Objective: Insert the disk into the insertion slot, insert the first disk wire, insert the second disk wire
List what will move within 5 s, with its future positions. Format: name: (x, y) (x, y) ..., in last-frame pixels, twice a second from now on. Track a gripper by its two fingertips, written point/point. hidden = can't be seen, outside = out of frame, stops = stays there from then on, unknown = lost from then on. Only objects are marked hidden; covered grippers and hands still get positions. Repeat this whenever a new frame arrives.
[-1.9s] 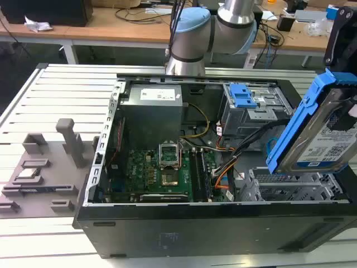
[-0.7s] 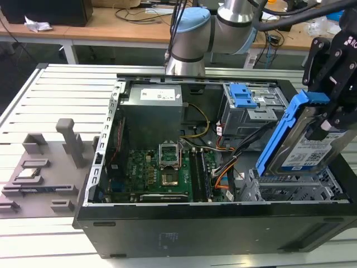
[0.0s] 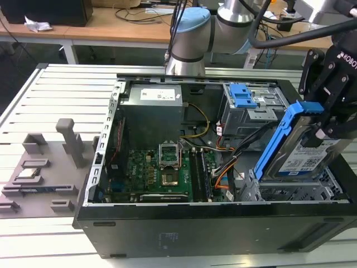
hard disk in blue caddy: (304, 144) (298, 151) (292, 159) (287, 168) (282, 176) (277, 185) stops
black robot gripper: (308, 145)/(306, 138) (303, 152)/(300, 146) (299, 158)/(296, 151) (296, 161)/(293, 152) (294, 163)/(289, 154) (291, 166)/(286, 155) (290, 163)/(285, 156) (294, 160)/(290, 155) (299, 156)/(295, 151) (293, 143)/(290, 138) (292, 141)/(288, 134)

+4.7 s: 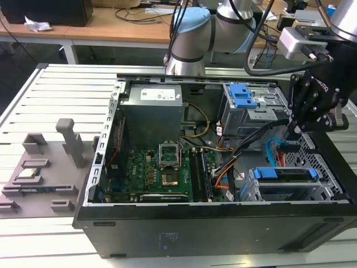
red and orange disk power wire: (284, 155) (284, 155) (284, 155) (284, 155) (284, 155) (284, 155) (284, 156) (285, 158) (287, 160) stops
black robot gripper: (291, 138)/(288, 133) (292, 142)/(288, 135) (294, 146)/(288, 136) (295, 149)/(288, 137) (295, 152)/(288, 140) (294, 152)/(289, 143) (295, 154)/(292, 148) (297, 159)/(294, 154) (300, 165)/(296, 160) (300, 169)/(297, 163) (300, 170)/(297, 165)

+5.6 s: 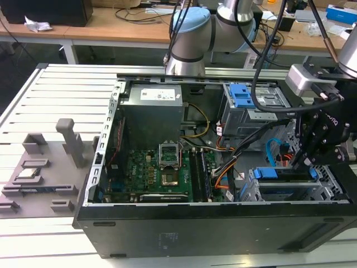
black robot gripper: (300, 171)/(296, 166) (300, 171)/(296, 164) (302, 168)/(298, 160) (308, 155)/(304, 149) (312, 149)/(308, 143) (313, 149)/(308, 139) (311, 150)/(304, 137) (296, 149)/(290, 138) (284, 152)/(278, 142) (283, 151)/(279, 144) (283, 153)/(281, 148)

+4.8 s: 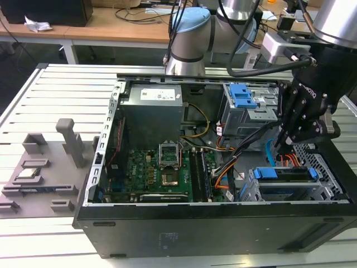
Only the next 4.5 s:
blue disk data wire: (273, 149) (275, 151) (276, 154) stops
black robot gripper: (282, 151)/(280, 145) (284, 157)/(282, 152) (286, 164)/(283, 159) (288, 167)/(285, 161) (288, 169)/(285, 163) (288, 170)/(285, 164) (287, 171)/(285, 165) (290, 167)/(287, 161) (293, 161)/(289, 155) (295, 158)/(291, 152)

